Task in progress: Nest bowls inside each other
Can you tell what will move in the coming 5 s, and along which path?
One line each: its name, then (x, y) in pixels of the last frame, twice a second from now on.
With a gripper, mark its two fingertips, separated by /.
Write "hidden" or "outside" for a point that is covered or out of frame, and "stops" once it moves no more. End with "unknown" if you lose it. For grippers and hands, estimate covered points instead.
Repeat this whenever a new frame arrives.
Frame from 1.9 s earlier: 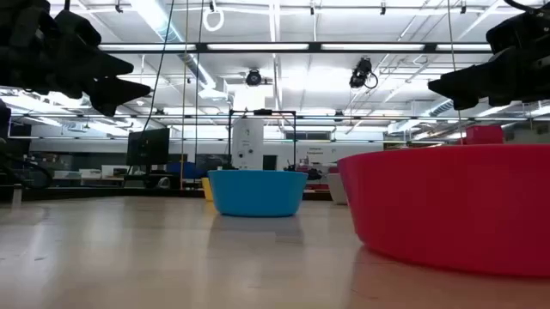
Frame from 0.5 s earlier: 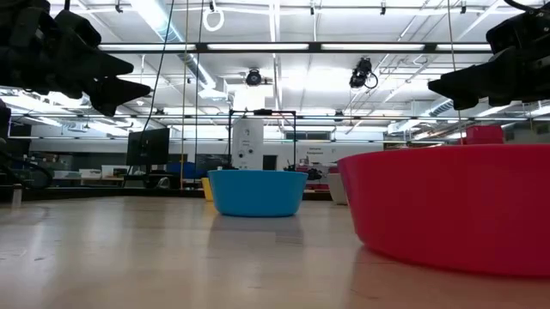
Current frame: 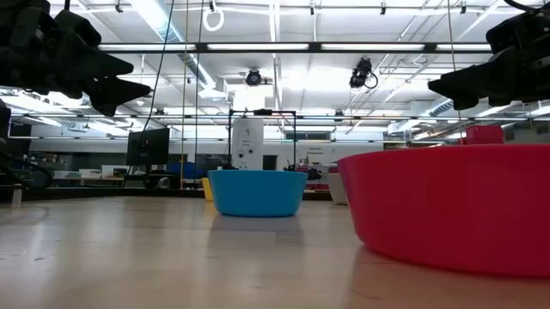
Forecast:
robot's left gripper: (150, 92)/(134, 71) (150, 92)/(134, 72) (151, 87)/(135, 70) (151, 84)/(135, 69) (153, 84)/(140, 67) (155, 89)/(145, 77) (156, 97)/(148, 86) stops
robot's right gripper: (442, 82)/(429, 88) (441, 82)/(430, 88) (436, 80)/(426, 86) (436, 73)/(426, 80) (431, 72)/(424, 81) (421, 113)/(414, 124) (374, 102)/(366, 115) (308, 127)/(305, 138) (294, 154)/(294, 163) (287, 165)/(288, 173) (287, 168)/(288, 174)

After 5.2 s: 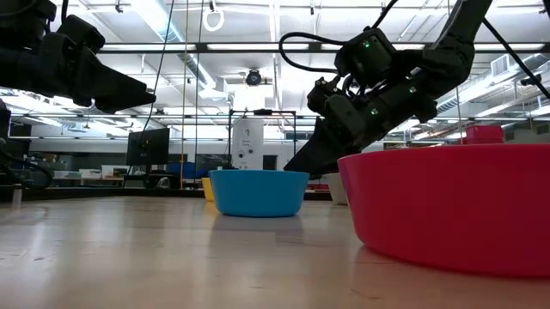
blue bowl: (259, 193) (260, 191) (261, 190) (261, 186) (261, 182) (266, 170) (282, 146) (297, 122) (344, 118) (363, 124) (366, 141)
robot's right gripper: (289, 171)/(291, 178) (292, 174)/(292, 180) (293, 177)/(294, 180) (295, 178)/(295, 181) (295, 177)/(295, 182) (279, 200)/(280, 202) (269, 173)/(269, 173) (296, 113)/(296, 113) (354, 103)/(355, 103) (376, 120)/(376, 120) (380, 135)/(380, 135)

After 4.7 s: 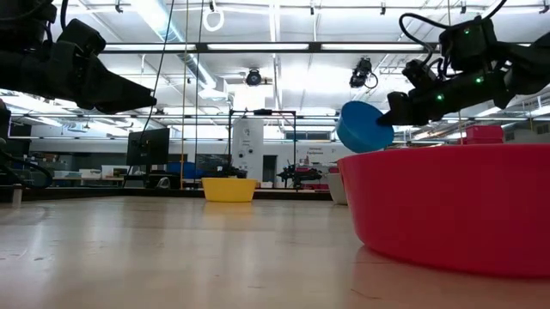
blue bowl: (364, 128) (367, 150) (367, 154) (367, 159) hidden hidden hidden hidden hidden hidden hidden
robot's right gripper: (377, 123)/(377, 123) (380, 145)/(380, 145) (383, 164)/(383, 164) (378, 158)/(378, 158) (374, 168)/(375, 168) (377, 172)/(377, 172) (377, 171)/(377, 171) (377, 172)/(377, 172) (374, 185)/(375, 185) (370, 179)/(377, 180) (322, 139)/(328, 145)

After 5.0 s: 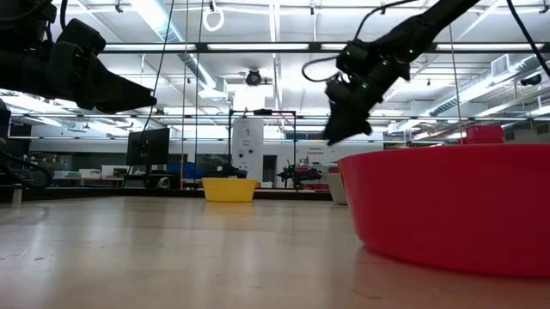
robot's right gripper: (322, 139)/(328, 145) (273, 141)/(281, 151) (251, 142)/(260, 153) (231, 97)/(233, 114) (212, 143)/(218, 157) (226, 148)/(235, 155) (255, 149)/(264, 157) (254, 164)/(262, 172) (253, 173)/(262, 181) (251, 177)/(260, 184) (255, 181)/(261, 185)

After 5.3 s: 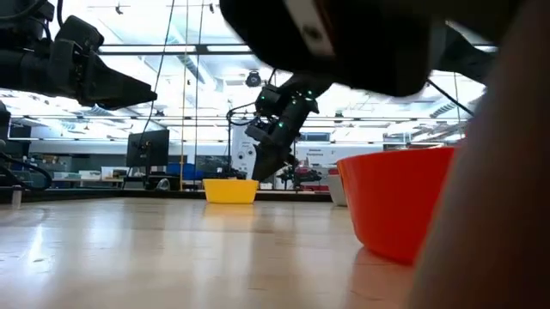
yellow bowl: (230, 191) (231, 190) (231, 190) (231, 190) (229, 188) (218, 185) (208, 189) stops
robot's right gripper: (255, 177)/(259, 179) (260, 174)/(262, 175) (248, 154)/(253, 159) (245, 150)/(256, 165) (255, 165)/(266, 176) (255, 180)/(266, 191) (247, 171)/(258, 183) (224, 79)/(225, 89) outside (342, 16)/(342, 16) (403, 98)/(403, 98)

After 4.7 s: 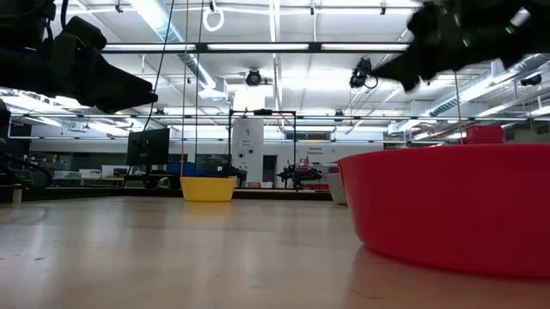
yellow bowl: (208, 189) (208, 189) (208, 189) (208, 189) (208, 189) (208, 189) (208, 189) (208, 189) (223, 181) (257, 153) (308, 130)
robot's left gripper: (158, 101)/(153, 90) (158, 113)/(155, 104) (159, 119)/(160, 109) (191, 144)/(198, 141) (231, 162)/(242, 163) (226, 165)/(239, 163) (221, 179)/(234, 179) (218, 187)/(230, 187) (227, 191)/(227, 192) (284, 146)/(284, 146) (326, 124)/(326, 124)
robot's right gripper: (368, 73)/(368, 73) (412, 105)/(412, 105) (420, 100)/(420, 100) (417, 107)/(417, 107) (417, 110)/(417, 110) (416, 116)/(416, 117) stops

